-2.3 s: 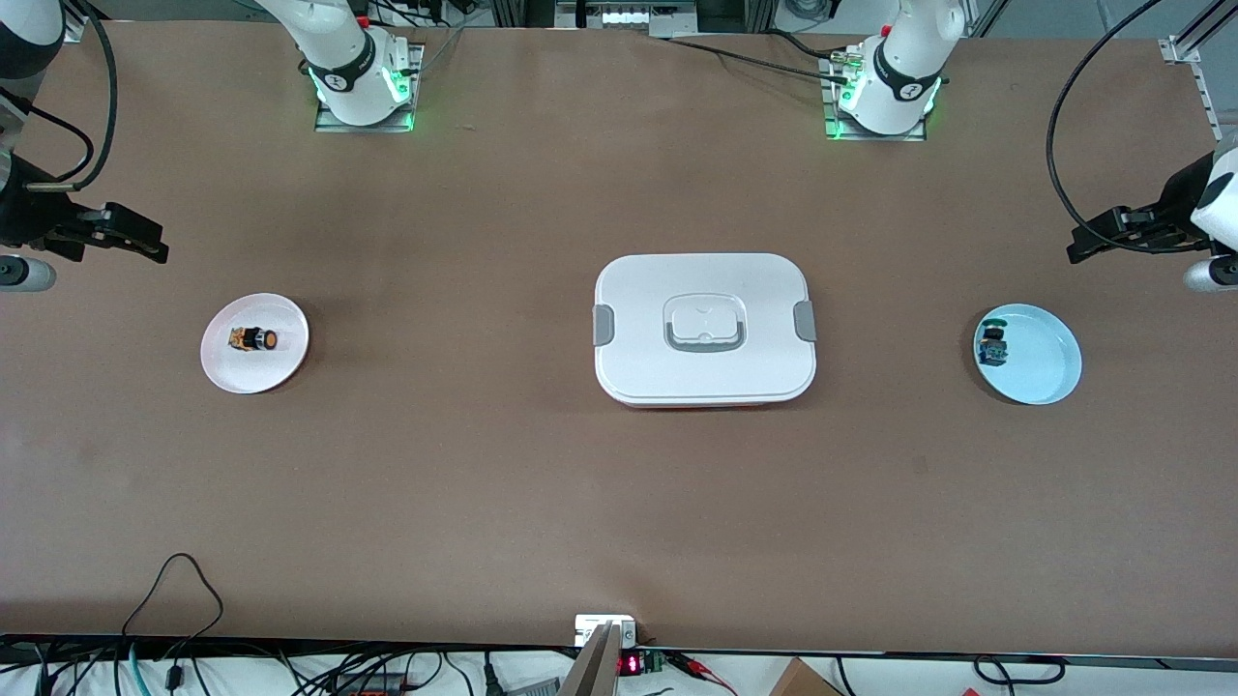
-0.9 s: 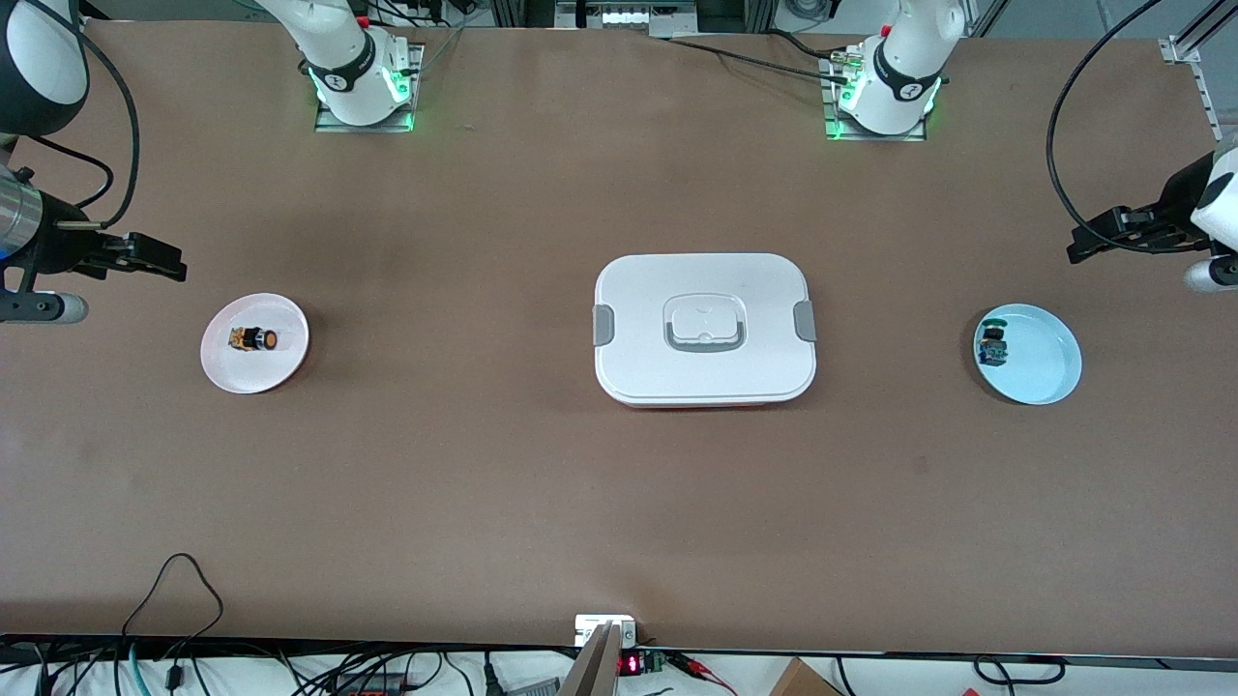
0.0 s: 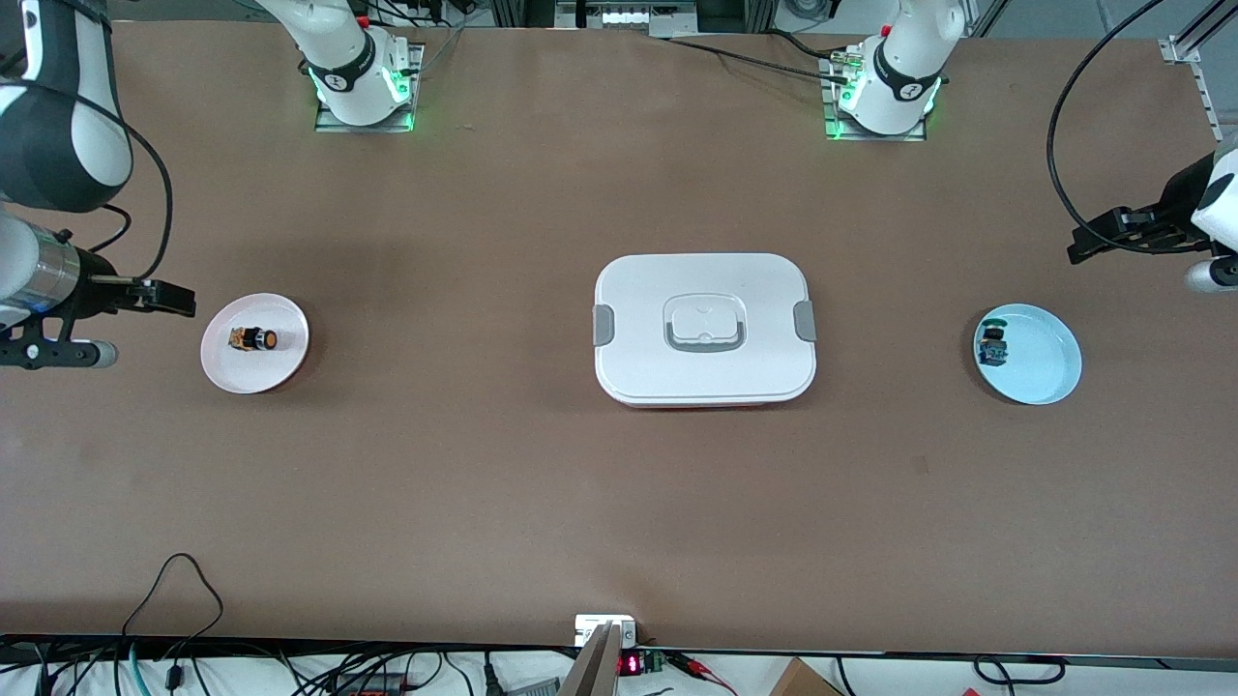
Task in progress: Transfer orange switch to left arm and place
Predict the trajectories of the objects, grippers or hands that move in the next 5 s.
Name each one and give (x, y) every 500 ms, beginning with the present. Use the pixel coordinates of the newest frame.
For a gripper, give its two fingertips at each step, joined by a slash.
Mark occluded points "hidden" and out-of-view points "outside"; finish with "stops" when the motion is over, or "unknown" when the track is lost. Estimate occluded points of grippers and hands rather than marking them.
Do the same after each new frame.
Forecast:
robot's right gripper: (118, 307)/(188, 310) (155, 325)/(219, 328) (178, 336)/(235, 339) (199, 336)/(253, 336) (214, 341)/(265, 340) (217, 337)/(267, 337) (221, 332)/(270, 333) (226, 331)/(274, 333) (234, 334)/(279, 338) stops

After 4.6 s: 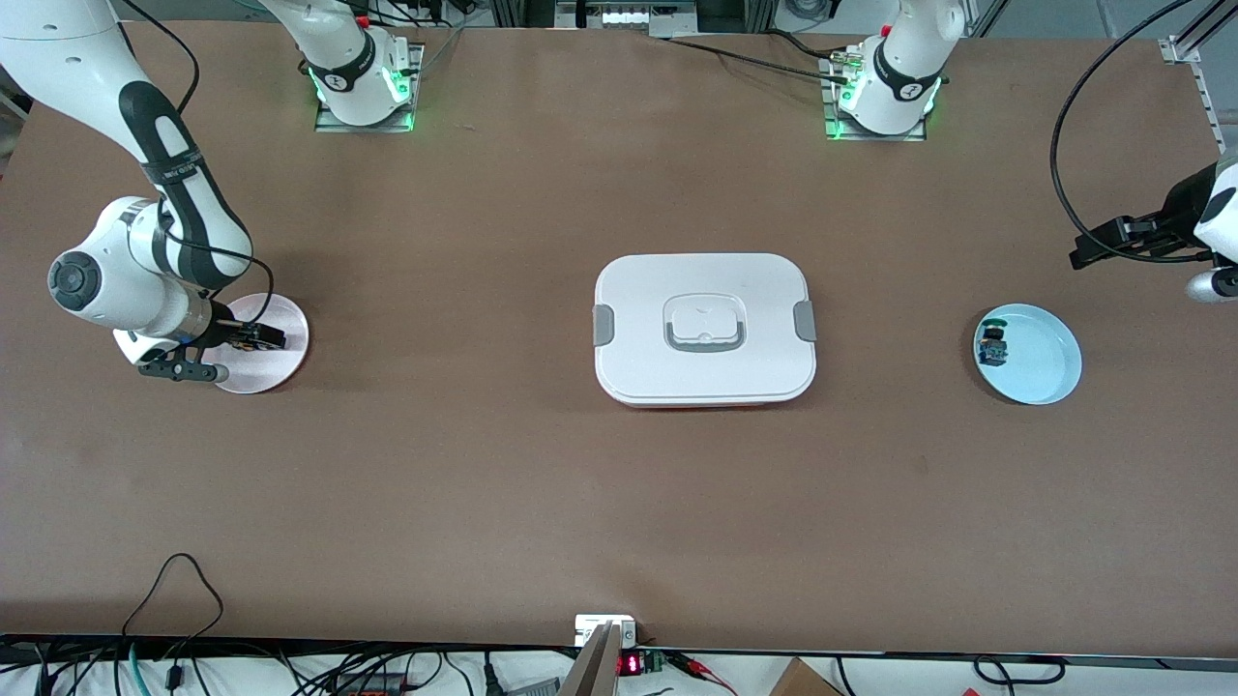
orange and black switch: (253, 338) (253, 338) (253, 338) (244, 338) (233, 334) (271, 328) (370, 291) (492, 252) (557, 235) (609, 229) (650, 222)
robot's left gripper: (1075, 262)/(1147, 252) (1075, 262)/(1147, 253) (1078, 262)/(1150, 252) (1079, 262)/(1150, 252) (1079, 262)/(1150, 252) (1079, 262)/(1151, 252) (1080, 262)/(1151, 252) (1085, 262)/(1156, 252) (1099, 264)/(1171, 253) (1110, 268)/(1183, 259) (1120, 276)/(1191, 266)
robot's right gripper: (233, 339)/(279, 344) (232, 340)/(279, 342) (234, 340)/(278, 342) (239, 338)/(273, 340) (221, 342)/(258, 337) (250, 347)/(290, 329) (364, 313)/(398, 279) (494, 283)/(512, 232) (564, 266)/(568, 207) (619, 269)/(624, 208) (670, 248)/(673, 185)

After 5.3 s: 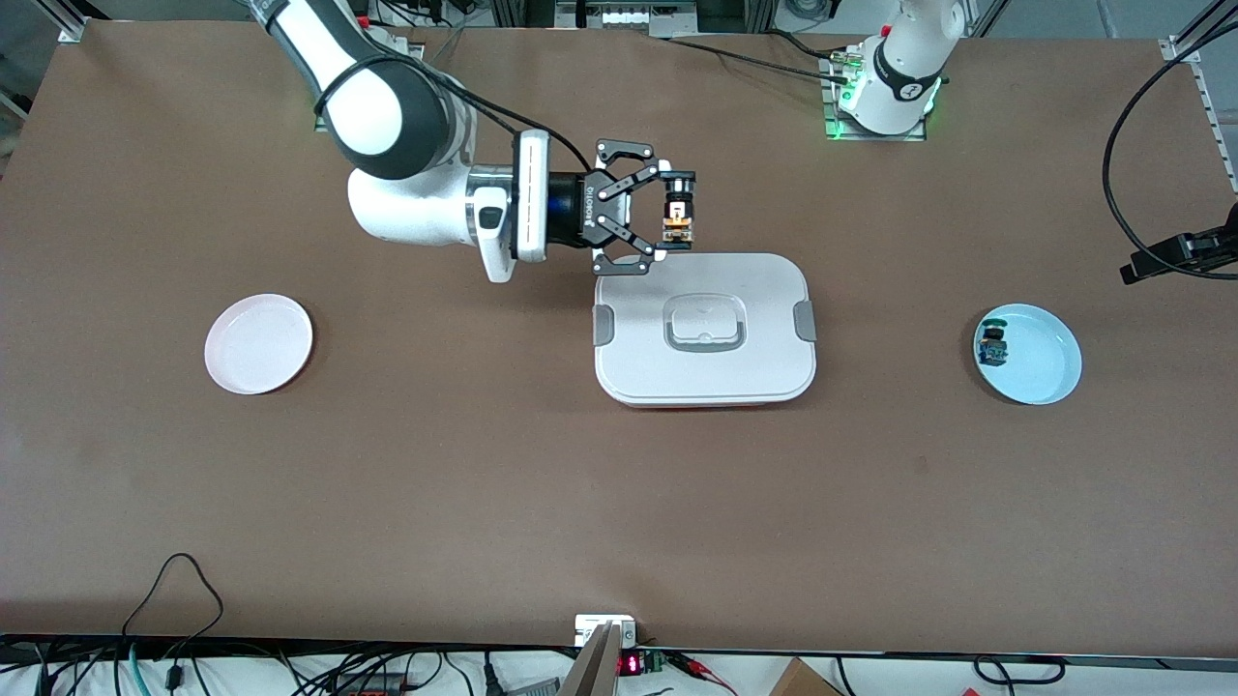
orange and black switch: (677, 209) (695, 207) (713, 205) (718, 202) (720, 201) (719, 203) (718, 206) (716, 210) (717, 211) (800, 228) (911, 251)
robot's left gripper: (1125, 276)/(1195, 265) (1064, 240)/(1109, 235) (983, 223)/(989, 219) (853, 191)/(861, 195) (757, 192)/(771, 195) (720, 210)/(736, 212) (713, 209)/(727, 212) (701, 204)/(712, 206) (702, 205)/(711, 207) (736, 219)/(742, 220) (905, 247)/(907, 243)
robot's right gripper: (694, 242)/(698, 180) (724, 240)/(728, 180) (727, 240)/(731, 180) (733, 235)/(736, 175) (732, 236)/(736, 177) (731, 240)/(735, 181) (730, 241)/(734, 182) (729, 242)/(734, 184) (729, 244)/(734, 185) (722, 254)/(729, 177) (700, 276)/(710, 198)

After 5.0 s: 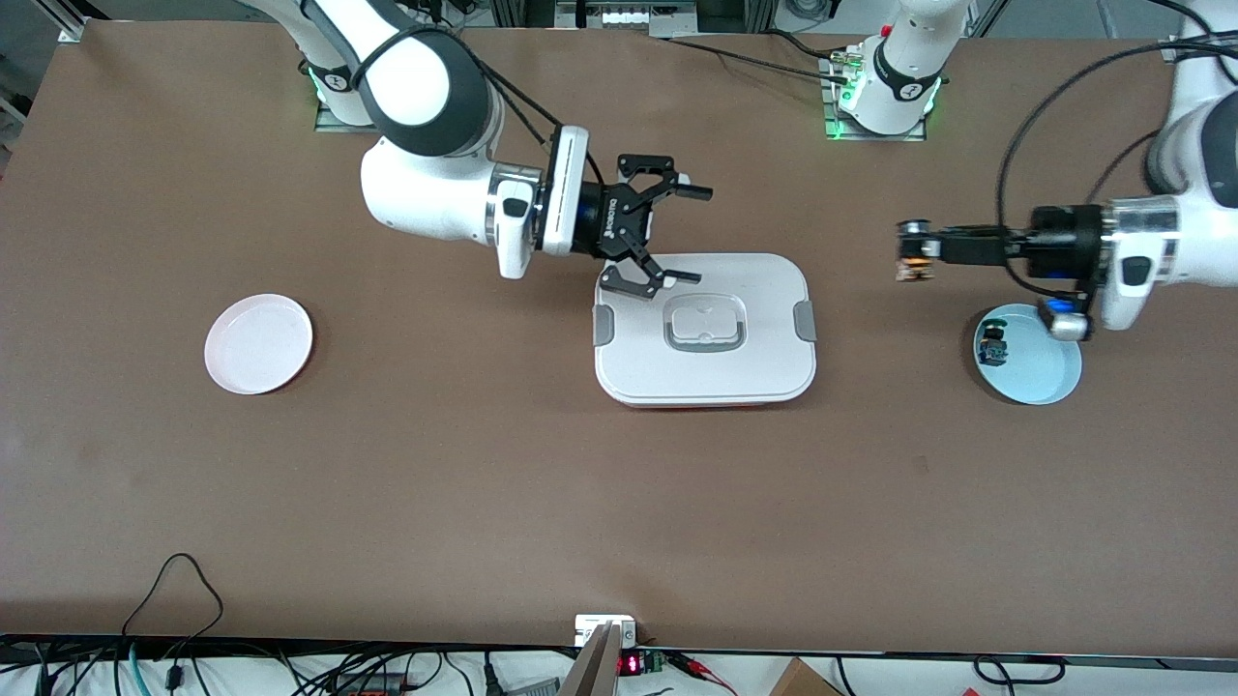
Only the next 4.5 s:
orange and black switch: (913, 251) (1036, 261) (1074, 287) (1059, 326) (1039, 354) stops
robot's left gripper: (909, 248)/(911, 243) (1030, 252)/(1049, 248) (1072, 292)/(1099, 291) (1044, 320)/(1069, 322) (1028, 348)/(1056, 352) (1053, 356)/(1112, 362) (1066, 336)/(1140, 348) (1033, 298)/(1109, 310) (1054, 257)/(1128, 260) (1060, 272)/(1135, 277)
robot's right gripper: (699, 277)/(709, 199) (634, 293)/(638, 217) (509, 299)/(497, 227) (426, 297)/(412, 227) (388, 306)/(390, 248) (315, 321)/(346, 283) (217, 282)/(270, 262) (124, 278)/(202, 271) (87, 260)/(164, 267) (96, 248)/(171, 253)

